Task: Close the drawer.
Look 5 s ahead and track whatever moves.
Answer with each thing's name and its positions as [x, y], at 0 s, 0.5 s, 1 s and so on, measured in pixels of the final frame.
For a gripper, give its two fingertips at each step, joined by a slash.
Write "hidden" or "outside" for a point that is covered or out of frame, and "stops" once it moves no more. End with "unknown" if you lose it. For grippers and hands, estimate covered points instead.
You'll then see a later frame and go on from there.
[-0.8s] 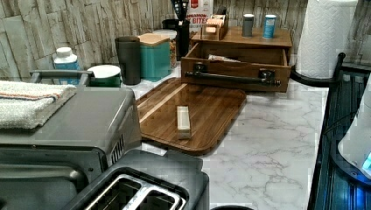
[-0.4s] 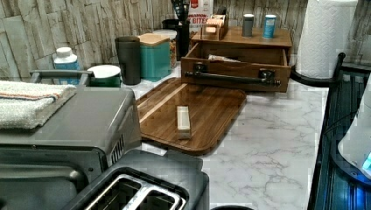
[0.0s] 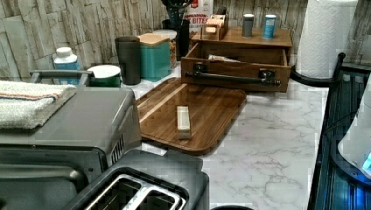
wooden drawer with black handle: [237, 66] [237, 66] [237, 66] [237, 66] [237, 66] [238, 64] [238, 60] [240, 56] [241, 52] stops
black robot gripper: [176, 34]/[179, 28] [179, 56]/[182, 50] [194, 79]/[197, 74] [207, 96]/[208, 93] [221, 97]/[222, 95] [233, 92]/[233, 89] [231, 84]/[231, 82] [227, 78]/[227, 75] [223, 71]/[223, 68] stops

